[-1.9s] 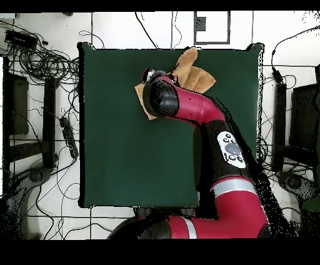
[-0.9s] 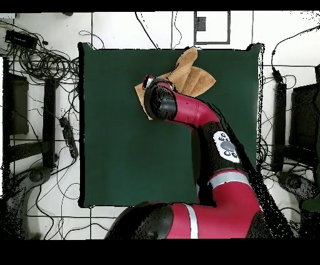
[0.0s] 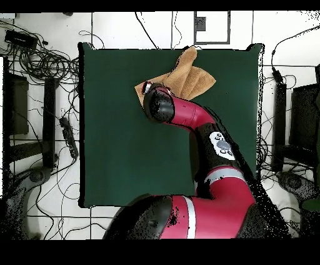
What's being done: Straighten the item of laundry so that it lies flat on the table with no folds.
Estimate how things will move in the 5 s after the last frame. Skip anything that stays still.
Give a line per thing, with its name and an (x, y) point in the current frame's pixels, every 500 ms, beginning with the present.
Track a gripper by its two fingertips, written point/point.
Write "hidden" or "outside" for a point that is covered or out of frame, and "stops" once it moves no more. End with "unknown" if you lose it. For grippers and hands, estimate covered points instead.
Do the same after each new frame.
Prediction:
gripper: (152, 82)/(161, 85) (148, 88)/(157, 91) (149, 93)/(159, 96) (151, 93)/(160, 95) (151, 92)/(160, 94) (151, 91)/(161, 94) (153, 88)/(162, 91) (153, 87)/(162, 90) (153, 87)/(162, 90) (153, 87)/(163, 89) (156, 80)/(166, 83)

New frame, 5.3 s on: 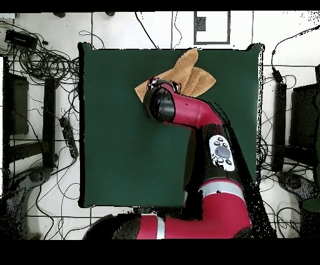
gripper: (162, 78)/(172, 81) (167, 78)/(177, 81) (158, 81)/(168, 84) (143, 86)/(153, 89) (149, 85)/(159, 88) (153, 85)/(161, 88) (158, 84)/(158, 84) (158, 84)/(158, 84) (153, 82)/(159, 84) (150, 82)/(158, 85) (150, 77)/(158, 81)

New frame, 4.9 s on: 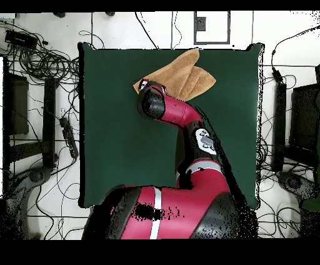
tan towel: (173, 84) (171, 81) (171, 81) (170, 81) (170, 81) (171, 81) (171, 79) (170, 77) (170, 77) stops
gripper: (150, 80)/(159, 84) (147, 74)/(156, 78) (150, 77)/(150, 77) (150, 77)/(150, 77) (151, 78)/(151, 78) (148, 75)/(157, 78) (148, 73)/(157, 76) (149, 66)/(155, 68) (152, 66)/(152, 66) (150, 66)/(150, 66) (148, 59)/(148, 59)

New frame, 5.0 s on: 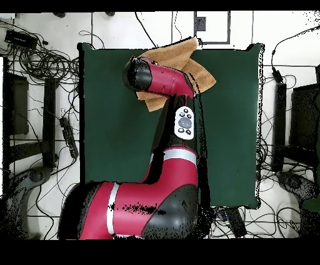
gripper: (148, 59)/(148, 59) (143, 53)/(152, 55) (142, 52)/(152, 55) (143, 52)/(154, 55) (150, 58)/(162, 62) (174, 80)/(185, 85) (175, 94)/(186, 98) (165, 96)/(176, 99) (157, 98)/(167, 101) (157, 104)/(166, 107) (154, 107)/(163, 110)

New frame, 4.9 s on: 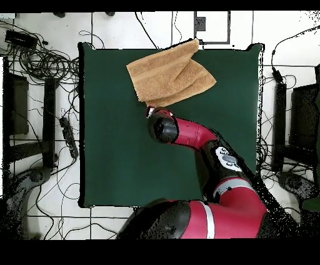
tan towel: (169, 75) (169, 75) (169, 75) (169, 75) (169, 75) (170, 73) (171, 72) (171, 72) (170, 78) (169, 91) (169, 102)
gripper: (154, 107)/(163, 110) (146, 109)/(155, 111) (137, 107)/(147, 109) (151, 104)/(160, 107) (160, 103)/(169, 106) (160, 101)/(169, 103) (164, 97)/(164, 97) (164, 97)/(164, 97) (165, 110)/(165, 110) (171, 126)/(171, 126) (175, 140)/(175, 140)

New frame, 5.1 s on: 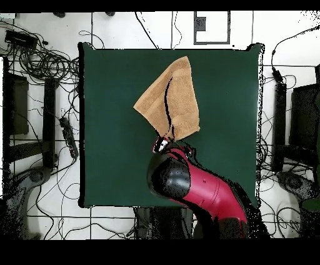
gripper: (176, 141)/(176, 141) (172, 145)/(182, 150) (168, 145)/(178, 150) (155, 135)/(166, 139) (182, 114)/(191, 119) (189, 106)/(197, 111) (182, 102)/(190, 106) (181, 98)/(190, 103) (182, 96)/(190, 100) (183, 90)/(191, 95) (190, 89)/(190, 89)

